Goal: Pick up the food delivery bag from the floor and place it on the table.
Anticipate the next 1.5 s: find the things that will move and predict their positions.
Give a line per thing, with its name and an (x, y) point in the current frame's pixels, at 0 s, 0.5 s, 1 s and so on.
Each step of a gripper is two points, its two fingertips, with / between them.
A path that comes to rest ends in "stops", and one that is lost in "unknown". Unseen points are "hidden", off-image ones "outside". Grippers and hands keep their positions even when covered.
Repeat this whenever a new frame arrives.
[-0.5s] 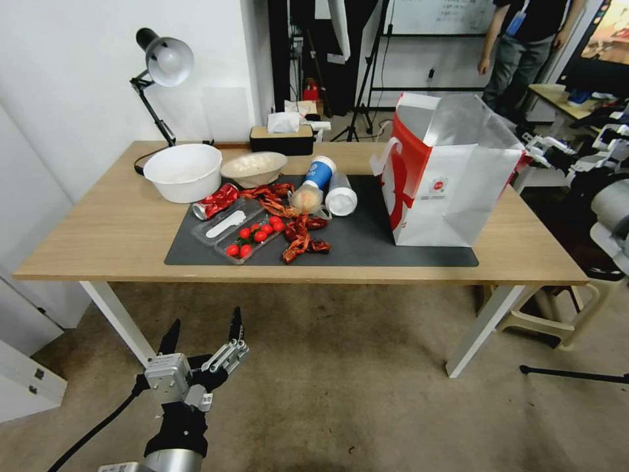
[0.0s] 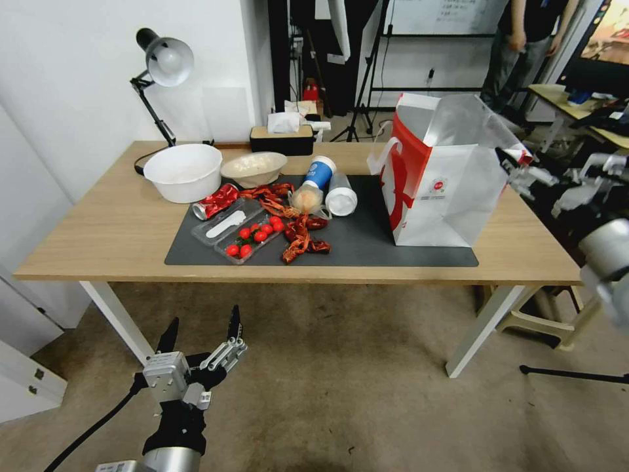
robot's right gripper: (548, 146)/(511, 135) (529, 192)/(485, 195) (506, 285)/(463, 283) (503, 296)/(460, 295)

